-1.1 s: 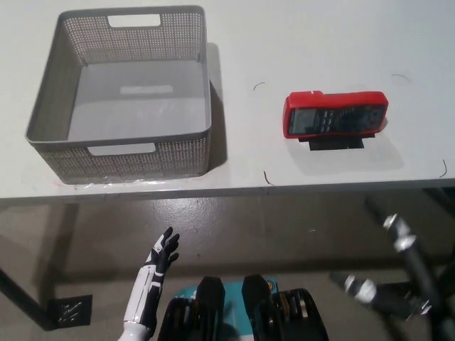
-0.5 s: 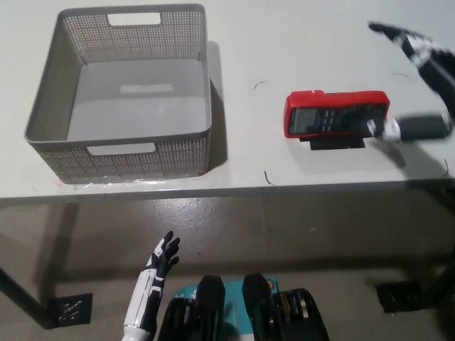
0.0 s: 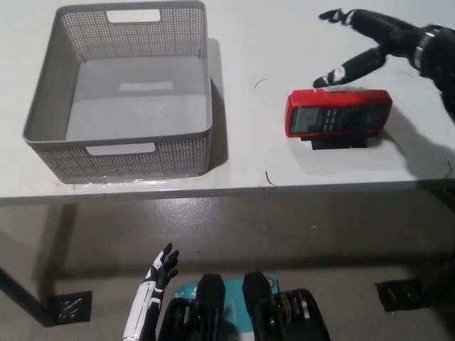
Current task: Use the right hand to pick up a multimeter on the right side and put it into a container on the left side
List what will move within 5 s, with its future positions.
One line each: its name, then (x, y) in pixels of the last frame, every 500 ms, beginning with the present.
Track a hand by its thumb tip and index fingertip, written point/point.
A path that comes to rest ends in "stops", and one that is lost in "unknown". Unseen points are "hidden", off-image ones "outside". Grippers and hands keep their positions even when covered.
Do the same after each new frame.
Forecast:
red multimeter: (338, 114) (338, 114) (338, 114) (338, 114) (338, 114) (338, 112) (346, 101) (379, 85) (385, 91) (303, 74) (268, 0)
left robot hand: (177, 271)/(171, 244) (177, 269)/(171, 242) (178, 266)/(173, 239) (181, 266)/(175, 239) (183, 264)/(177, 237) (186, 261)/(181, 235) (186, 257)/(180, 231) (185, 263)/(180, 236) (184, 269)/(180, 241) (184, 274)/(180, 247) (187, 282)/(186, 255)
right robot hand: (314, 85)/(319, 16) (298, 91)/(312, 50) (308, 82)/(321, 40) (313, 99)/(326, 64) (313, 136)/(324, 92) (317, 126)/(327, 95) (332, 107)/(351, 82) (370, 80)/(393, 72) (388, 72)/(408, 82) (315, 65)/(332, 69) (280, 0)/(297, 0)

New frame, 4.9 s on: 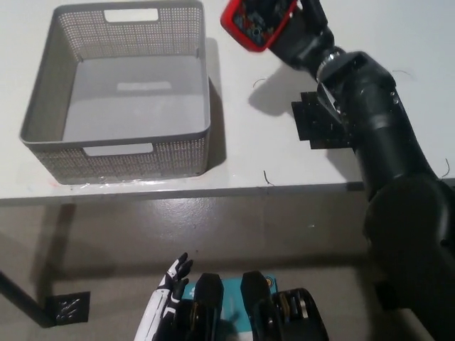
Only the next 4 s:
red multimeter: (272, 0) (247, 2) (160, 40) (140, 84) (155, 84) (159, 82) stops
left robot hand: (187, 280)/(186, 254) (187, 288)/(186, 262) (194, 293)/(195, 266) (199, 295)/(202, 268) (204, 297)/(208, 270) (205, 299)/(210, 271) (203, 300)/(206, 274) (197, 291)/(199, 265) (188, 278)/(189, 251)
right robot hand: (284, 0)/(301, 0) (258, 1)/(275, 1) (163, 15)/(173, 21) (140, 61)/(163, 40) (132, 27)/(164, 9) outside (279, 33)/(312, 0) (348, 175)/(385, 114) (323, 295)/(353, 222)

